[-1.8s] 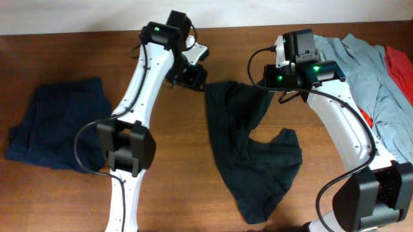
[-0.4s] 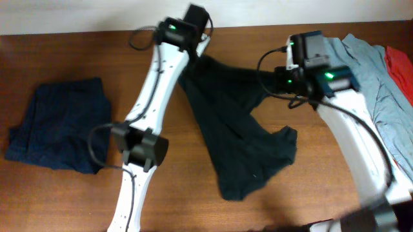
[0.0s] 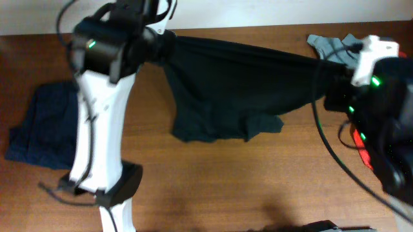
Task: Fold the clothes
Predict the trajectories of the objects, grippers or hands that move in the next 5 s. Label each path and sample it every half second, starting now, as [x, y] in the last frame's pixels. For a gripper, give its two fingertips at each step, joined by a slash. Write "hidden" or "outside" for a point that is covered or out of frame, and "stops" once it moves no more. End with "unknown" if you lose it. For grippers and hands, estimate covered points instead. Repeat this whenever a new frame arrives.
black t-shirt: [236, 86] [235, 101] [216, 104] [221, 124] [221, 121] [221, 121] [221, 121] [221, 119] [218, 117] stops
robot's left gripper: [157, 41]/[157, 41] [121, 56]/[121, 56] [162, 20]/[164, 21] [152, 33]/[174, 42] [138, 58]/[158, 64] [175, 115]/[187, 122] [172, 125]/[177, 129] [167, 109]/[169, 110] [123, 77]/[138, 80] [146, 78]/[161, 85] [160, 81]/[170, 87]
robot's right gripper: [346, 72]/[346, 72] [386, 92]/[386, 93] [315, 65]/[316, 65] [318, 67]/[326, 67] [323, 83]/[339, 87] [317, 88]/[335, 92] [317, 88]/[334, 92] [317, 87]/[334, 92] [315, 88]/[333, 92] [313, 88]/[333, 93] [306, 99]/[325, 104]

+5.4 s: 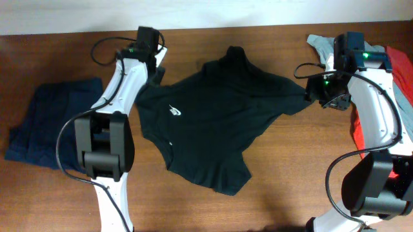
black t-shirt: [217, 117] [217, 117] [217, 117] [217, 117] [216, 120] [211, 125] [217, 130] [225, 133] [228, 133] stops
robot's left gripper: [143, 73]/[152, 77] [196, 111]/[200, 114] [215, 138]/[219, 141] [211, 169]/[215, 177] [182, 173]/[182, 173] [144, 168]/[144, 168] [138, 164]/[138, 164] [138, 163]/[138, 163] [149, 105]/[163, 106] [166, 118]/[177, 121] [166, 119]/[177, 121]
robot's right gripper: [305, 99]/[326, 104] [299, 106]/[322, 112] [318, 107]/[339, 120] [316, 106]/[338, 120] [316, 106]/[338, 120] [302, 113]/[324, 124] [296, 137]/[297, 138] [317, 156]/[319, 157] [309, 113]/[323, 122] [284, 85]/[284, 85] [276, 81]/[276, 81]

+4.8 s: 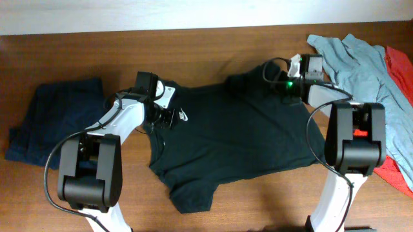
black t-shirt: [228, 133] [233, 132] [238, 131] [238, 131] [238, 131] [238, 131] [229, 124] [218, 117] stops
robot's left gripper: [166, 119]/[177, 121] [165, 119]/[176, 122] [163, 97]/[178, 101] [165, 85]/[179, 90] [163, 67]/[163, 67] [166, 90]/[173, 91] [168, 90]/[168, 90] [137, 62]/[148, 64] [129, 72]/[133, 72] [110, 92]/[120, 93] [148, 181]/[159, 180]
robot's right gripper: [270, 83]/[270, 83] [297, 83]/[297, 83] [291, 66]/[302, 71] [296, 70]/[308, 75] [296, 72]/[308, 78] [296, 76]/[308, 82] [296, 76]/[309, 82] [298, 84]/[314, 91] [305, 107]/[322, 113] [323, 130]/[351, 139] [294, 151]/[322, 165]

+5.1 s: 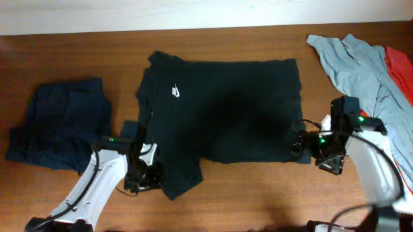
black t-shirt: [216, 116] [216, 116] [216, 115] [217, 113] [220, 117] [225, 126] [228, 126] [227, 120] stops
robot's left gripper: [150, 188]/[166, 186] [159, 187]/[171, 183] [162, 183]/[162, 183] [155, 166]/[155, 166] [155, 167]/[155, 167] [148, 180]/[148, 180] [153, 153]/[153, 153] [158, 133]/[158, 133] [152, 123]/[152, 123] [134, 121]/[165, 121] [150, 70]/[177, 75]
robot's right gripper: [291, 152]/[319, 166] [287, 150]/[312, 165] [287, 149]/[313, 164] [300, 152]/[316, 165] [300, 154]/[300, 154] [320, 169]/[320, 169] [314, 148]/[315, 149] [305, 123]/[305, 123] [307, 124]/[307, 125] [302, 126]/[311, 134] [318, 90]/[334, 101]

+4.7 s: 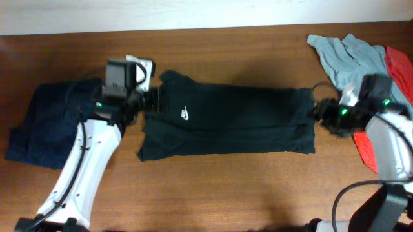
robot's left gripper: [138, 87]/[168, 91] [163, 74]/[183, 81] [178, 69]/[193, 77] [193, 78]/[193, 78] [187, 64]/[187, 64] [186, 64]/[186, 64] [190, 66]/[190, 66] [192, 67]/[192, 68] [191, 68]/[192, 68] [188, 70]/[188, 70] [184, 86]/[184, 86]
robot's right gripper: [310, 110]/[323, 120] [317, 91]/[332, 102] [314, 96]/[329, 107] [315, 99]/[330, 110] [319, 83]/[335, 94] [301, 84]/[315, 93] [294, 81]/[308, 87] [292, 78]/[303, 81] [294, 85]/[294, 85] [302, 85]/[303, 85] [308, 92]/[308, 93]

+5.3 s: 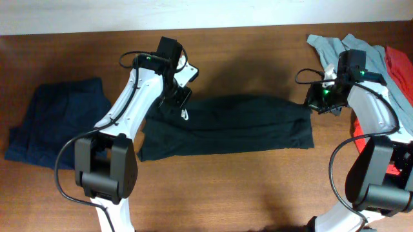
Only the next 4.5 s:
robot's left gripper: [179, 100]/[179, 100] [171, 105]/[172, 105] [157, 102]/[168, 109] [137, 83]/[156, 89] [124, 78]/[150, 85] [125, 79]/[150, 85] stops
robot's right gripper: [307, 105]/[307, 105] [312, 111]/[313, 111] [307, 109]/[319, 114] [325, 105]/[346, 118] [308, 122]/[326, 134] [298, 126]/[311, 136] [297, 128]/[301, 130] [300, 121]/[316, 133] [294, 118]/[309, 127] [295, 129]/[296, 130]

